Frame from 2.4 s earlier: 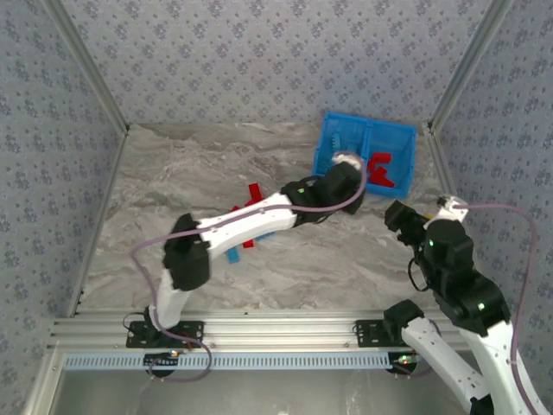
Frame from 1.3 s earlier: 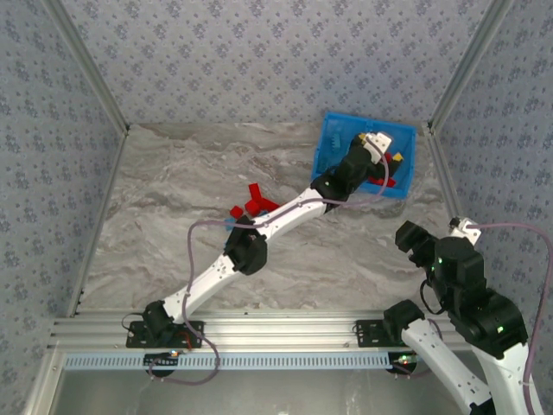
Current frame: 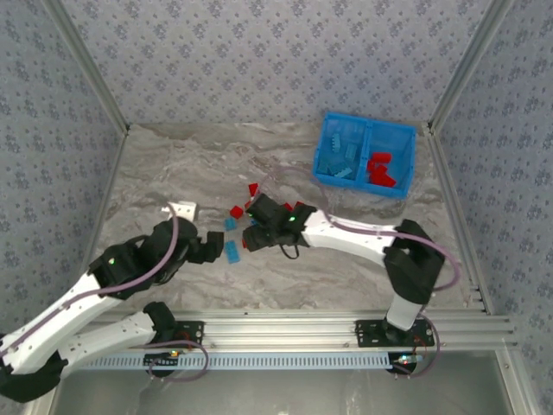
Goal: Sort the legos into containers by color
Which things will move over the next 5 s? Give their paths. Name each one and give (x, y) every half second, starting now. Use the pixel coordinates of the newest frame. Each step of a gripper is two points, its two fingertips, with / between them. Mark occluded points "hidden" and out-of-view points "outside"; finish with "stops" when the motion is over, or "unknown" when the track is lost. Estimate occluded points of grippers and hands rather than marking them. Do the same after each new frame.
red lego brick: (247, 239) hidden hidden hidden hidden (376, 168) hidden (377, 165) stops
robot's left gripper: (182, 229)/(218, 234) (170, 241)/(206, 242) (173, 243)/(208, 244) (189, 244)/(223, 246) (191, 250)/(224, 250) (196, 254)/(228, 251) (216, 255)/(245, 250) (228, 257)/(239, 255) (263, 207)/(270, 207) (323, 161)/(330, 162) (326, 151)/(339, 155)
robot's right gripper: (252, 238)/(275, 230) (243, 242)/(258, 239) (248, 240)/(255, 238) (359, 159)/(368, 162) (386, 157)/(394, 160) (382, 153)/(397, 160) (336, 181)/(360, 188) (332, 194)/(359, 200) (332, 198)/(360, 203) (339, 203)/(367, 209) (342, 206)/(371, 212)

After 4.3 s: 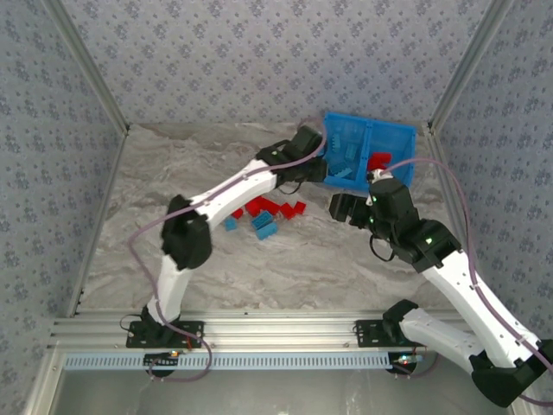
small red lego brick: (300, 207) (300, 207) (300, 207) (300, 207) hidden (300, 207) (308, 216) (321, 228) (326, 232) stops
robot's left gripper: (313, 170)/(320, 170) (325, 156)/(333, 159) (327, 146)/(346, 150) (266, 141)/(292, 146) (207, 216)/(236, 220) (194, 231)/(223, 233) (192, 232)/(222, 233) (192, 234)/(221, 235) (192, 236)/(222, 236) (191, 236)/(221, 236) (200, 237)/(229, 238)
robot's right gripper: (336, 201)/(364, 206) (342, 206)/(371, 211) (342, 209)/(372, 215) (306, 226)/(336, 223) (280, 218)/(299, 212) (276, 206)/(290, 200) (283, 212)/(294, 207) (282, 218)/(293, 214) (288, 222)/(296, 222) (334, 169)/(341, 171) (388, 158)/(403, 163)

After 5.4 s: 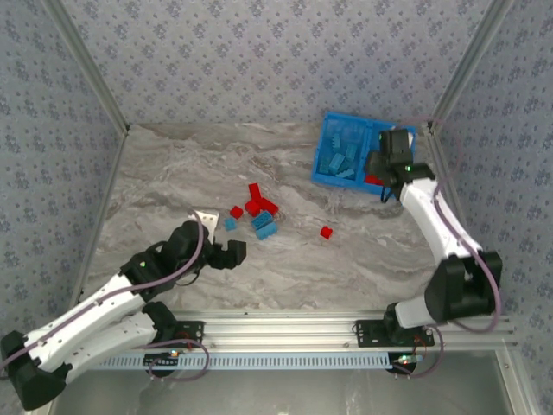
small red lego brick: (326, 232) hidden hidden hidden hidden hidden (390, 170) stops
long blue lego brick: (267, 231) (267, 231) (267, 231) (267, 231) (267, 231) (267, 231) (267, 231) hidden hidden hidden (338, 159)
robot's left gripper: (215, 240)/(243, 245) (221, 238)/(250, 244) (213, 237)/(243, 241) (214, 238)/(243, 242) (218, 240)/(247, 244) (239, 234)/(269, 240) (258, 226)/(278, 237) (268, 235)/(274, 239) (316, 187)/(320, 189) (336, 153)/(342, 156) (338, 136)/(355, 145)
robot's right gripper: (373, 162)/(393, 168) (315, 234)/(343, 228) (319, 235)/(330, 230) (340, 203)/(347, 203) (385, 157)/(394, 160) (378, 162)/(395, 168) (345, 209)/(370, 212) (347, 209)/(373, 213) (361, 208)/(388, 217) (365, 216)/(392, 226) (365, 218)/(391, 229)

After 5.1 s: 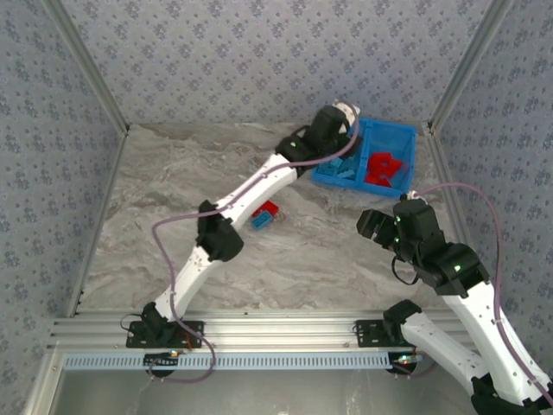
long blue lego brick: (262, 220) hidden hidden hidden (276, 221) hidden hidden hidden (348, 160) stops
robot's left gripper: (337, 128)/(354, 137) (271, 181)/(289, 192) (251, 217)/(268, 226) (257, 222)/(268, 228) (280, 216)/(288, 221) (329, 151)/(337, 156) (336, 139)/(345, 144) (332, 135)/(350, 143) (258, 133)/(283, 143) (196, 200)/(230, 211) (189, 215)/(223, 221)
robot's right gripper: (364, 218)/(391, 230) (355, 222)/(382, 233) (352, 223)/(379, 234) (353, 223)/(380, 235) (355, 223)/(382, 236) (361, 225)/(387, 239) (362, 227)/(387, 240) (361, 228)/(387, 241) (303, 219)/(332, 215) (261, 214)/(282, 199) (269, 213)/(276, 208)

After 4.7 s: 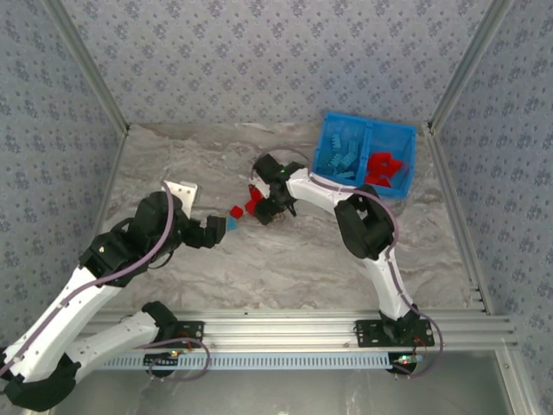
long red lego brick: hidden hidden (358, 147) hidden hidden hidden (379, 161) stops
robot's left gripper: (187, 212)/(221, 219) (189, 215)/(223, 220) (194, 212)/(228, 219) (197, 212)/(231, 218) (196, 215)/(230, 219) (200, 224)/(231, 222) (209, 232)/(236, 227) (220, 228)/(229, 225) (243, 196)/(249, 195) (317, 161)/(323, 162) (327, 131)/(339, 134)
robot's right gripper: (264, 217)/(282, 203) (272, 214)/(278, 209) (321, 165)/(329, 164) (390, 166)/(397, 170) (381, 167)/(391, 173) (382, 157)/(396, 164) (350, 184)/(377, 193) (353, 193)/(383, 202) (353, 195)/(384, 205) (361, 201)/(392, 214) (361, 205)/(392, 218)

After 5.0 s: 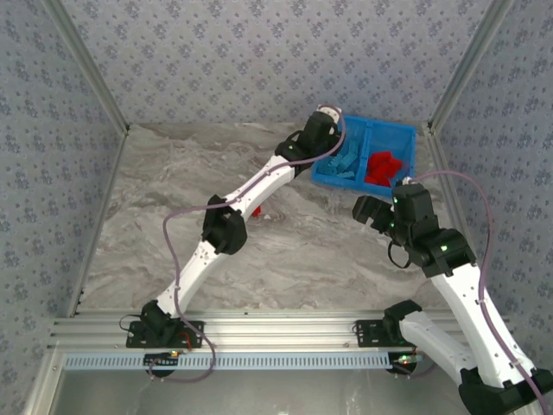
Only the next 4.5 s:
long red lego brick: hidden (255, 192) (255, 192) (255, 192) hidden hidden hidden hidden (390, 177) hidden
robot's left gripper: (327, 131)/(339, 134) (320, 123)/(344, 129) (238, 144)/(269, 150) (180, 217)/(215, 221) (175, 231)/(210, 233) (177, 229)/(211, 231) (200, 224)/(230, 230) (222, 219)/(245, 233) (216, 218)/(241, 230) (208, 224)/(240, 223)
robot's right gripper: (361, 205)/(392, 218) (361, 212)/(392, 224) (298, 216)/(330, 213) (248, 196)/(274, 190) (252, 194)/(262, 192) (259, 178)/(267, 176) (344, 157)/(354, 157) (389, 173)/(398, 176) (385, 168)/(400, 172) (372, 160)/(392, 166)

